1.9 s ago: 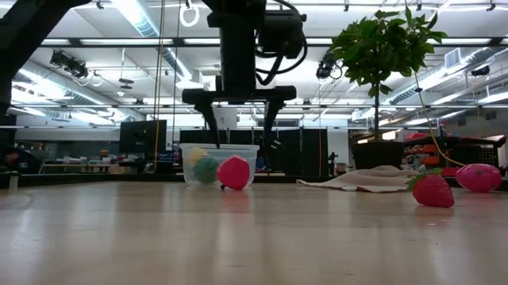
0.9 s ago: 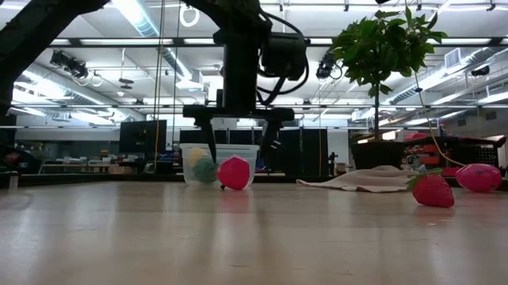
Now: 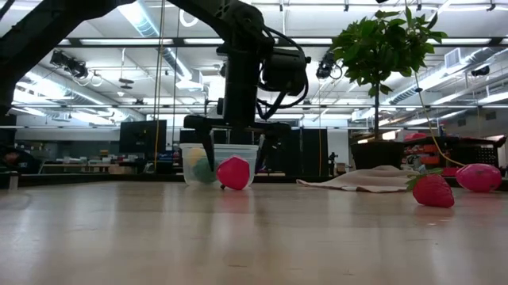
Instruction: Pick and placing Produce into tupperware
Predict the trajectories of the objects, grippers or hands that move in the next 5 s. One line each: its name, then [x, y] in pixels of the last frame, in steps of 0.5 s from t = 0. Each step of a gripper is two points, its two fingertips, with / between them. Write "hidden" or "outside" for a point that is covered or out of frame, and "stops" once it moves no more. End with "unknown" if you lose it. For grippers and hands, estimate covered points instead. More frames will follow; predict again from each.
round pink toy fruit: [233, 173] [233, 173] [235, 173] [236, 168] [238, 136] [237, 115] [236, 125] [237, 170] [233, 170] stops
robot's left gripper: [213, 170]/[255, 173] [216, 171]/[251, 173] [220, 171]/[249, 172] [220, 171]/[250, 173] [225, 136]/[253, 135] [226, 107]/[251, 104] [224, 112]/[245, 109] [231, 99]/[247, 98] [243, 106]/[259, 104] [258, 102]/[269, 99] [287, 72]/[295, 67]
robot's right gripper: outside/[376, 3] outside/[376, 3] outside/[376, 3] outside/[377, 3] outside/[377, 4] outside/[377, 4] outside/[378, 4] outside/[378, 4] outside/[378, 5] [389, 3]/[383, 11] [394, 12]/[387, 19]

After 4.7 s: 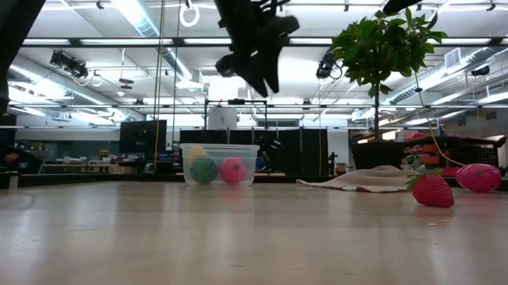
robot's left gripper: [266, 96]/[275, 92] [285, 61]/[292, 54] [237, 35]/[241, 27] outside outside outside outside outside [170, 23]/[169, 22] [177, 65]/[176, 63] [181, 56]/[180, 55]
robot's right gripper: [392, 8]/[385, 15] [396, 16]/[390, 22] [406, 16]/[398, 24] [405, 16]/[398, 24] [408, 16]/[401, 25] [413, 16]/[404, 26] [417, 17]/[407, 27] [414, 14]/[406, 25] [376, 4]/[377, 19] [389, 35]/[391, 48] [417, 107]/[409, 119]

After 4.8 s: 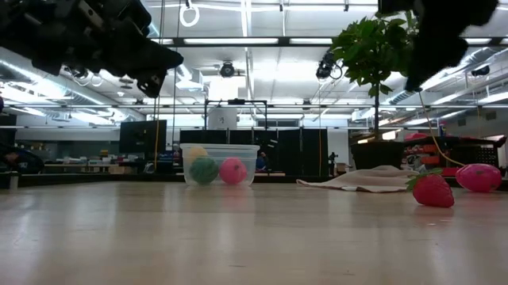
red toy strawberry: [432, 190] [432, 190] [432, 190] [432, 190] [432, 190] [432, 190] [425, 185] [393, 162] [327, 117] [251, 79] [241, 102]
robot's left gripper: [181, 61]/[180, 59] [180, 51]/[179, 49] stops
robot's right gripper: [410, 76]/[407, 93] [408, 158]/[407, 162] [391, 161]/[412, 168] [406, 173]/[428, 178] [400, 172]/[421, 178] [397, 183]/[420, 188] [407, 182]/[424, 187] [411, 183]/[411, 183] [294, 83]/[294, 83] [233, 83]/[233, 83] [209, 96]/[209, 96]

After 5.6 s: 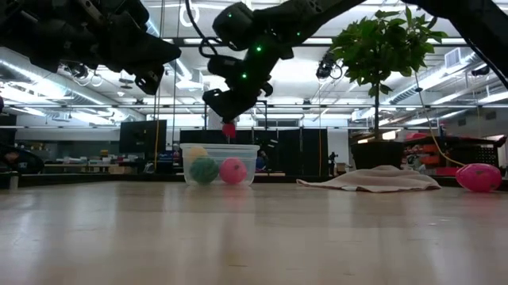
red toy strawberry: [229, 129] [244, 159] [245, 165] stops
robot's right gripper: [226, 119]/[226, 119] [226, 130]/[233, 127] [230, 114]/[236, 113] [299, 103]/[300, 103] [435, 106]/[431, 107] [496, 76]/[491, 83] outside/[505, 95] [484, 99]/[482, 105] [418, 106]/[419, 110] [445, 103]/[444, 109] [479, 120]/[469, 127]

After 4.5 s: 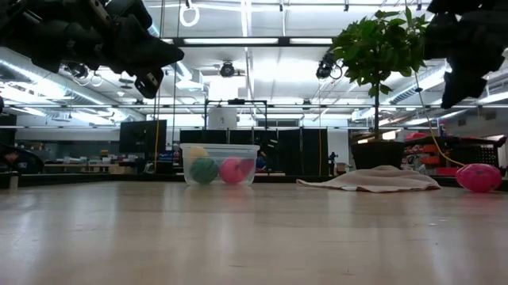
robot's right gripper: [445, 103]/[444, 109] [479, 120]/[469, 127] [479, 148]/[466, 150] [487, 161]/[466, 158] [497, 173]/[470, 167] [486, 174]/[467, 167] [502, 171]/[475, 167] [445, 159]/[422, 157] [415, 144]/[394, 144] outside/[470, 154] outside/[474, 165]

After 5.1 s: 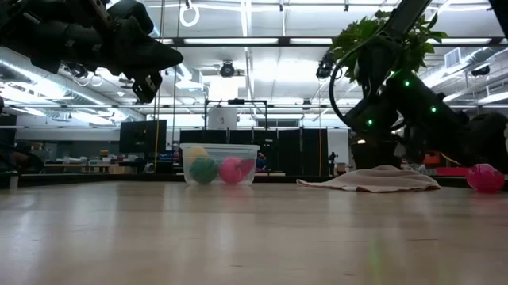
oval magenta toy produce: [485, 177] [490, 177] [491, 178] [492, 178] [492, 178] [495, 178] [498, 177] [486, 172] [414, 142] [341, 113] [283, 89]
robot's left gripper: [181, 59]/[180, 57] [181, 59]/[180, 57] [181, 59]/[180, 58] [181, 59]/[180, 58] [181, 59]/[181, 58] [181, 59]/[180, 58] [181, 59]/[180, 58] [181, 59]/[180, 58] [181, 60]/[180, 58] [181, 60]/[180, 58] [158, 33]/[157, 32]
robot's right gripper: outside/[474, 167] outside/[474, 173] outside/[477, 174] outside/[481, 174] [501, 172]/[478, 166] outside/[475, 166] outside/[488, 170] outside/[495, 176] outside/[490, 173] [440, 140]/[428, 144] [265, 83]/[273, 94]

